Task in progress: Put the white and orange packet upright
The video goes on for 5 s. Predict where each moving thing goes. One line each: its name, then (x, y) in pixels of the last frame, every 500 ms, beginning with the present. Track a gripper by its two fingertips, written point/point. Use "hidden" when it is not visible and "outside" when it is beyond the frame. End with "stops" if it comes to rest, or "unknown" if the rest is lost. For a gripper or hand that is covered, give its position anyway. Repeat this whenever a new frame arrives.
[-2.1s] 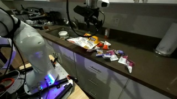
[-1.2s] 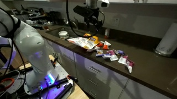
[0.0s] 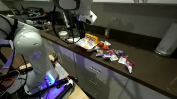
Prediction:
large white and orange packet: (85, 42) (85, 42) (85, 42) (85, 42) (85, 42) (85, 41) (86, 40) (86, 39) (86, 37) (86, 41) (86, 42)
gripper: (81, 39)/(78, 30) (80, 39)/(78, 31) (81, 42)/(79, 34) (80, 46)/(79, 38) (81, 50)/(80, 41) (86, 48)/(84, 40) (87, 46)/(86, 41) (87, 41)/(87, 40) (88, 37)/(88, 36) (88, 38)/(86, 33) (89, 45)/(85, 38)

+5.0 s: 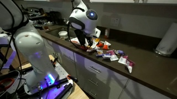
large white and orange packet: (86, 42) (86, 42) (86, 41) (86, 41) (86, 40) (86, 39) (86, 39) (83, 37) (78, 37) (75, 36) (73, 36)
small pink and white snack packet: (90, 50) (90, 50) (91, 49) (91, 48) (90, 47) stops
small red snack packet: (84, 48) (84, 48) (84, 47) (84, 46) (84, 45) (85, 45) (85, 45) (85, 44) stops
gripper: (89, 45)/(85, 38) (89, 49)/(86, 42) (88, 51)/(85, 44) (87, 49)/(86, 42) (87, 46)/(87, 42) (90, 40)/(90, 40) (92, 37)/(92, 36) (89, 32)/(89, 32) (85, 28)/(85, 28) (82, 27)/(82, 26) (79, 24)/(79, 24)

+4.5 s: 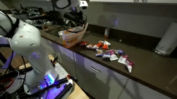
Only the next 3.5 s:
gripper: (82, 26)/(82, 26) (79, 24)/(79, 24) (78, 23)/(78, 23) (81, 24)/(80, 24) (81, 23)/(81, 23) (81, 22)/(81, 22) (81, 22)/(79, 22) (80, 26)/(75, 24)

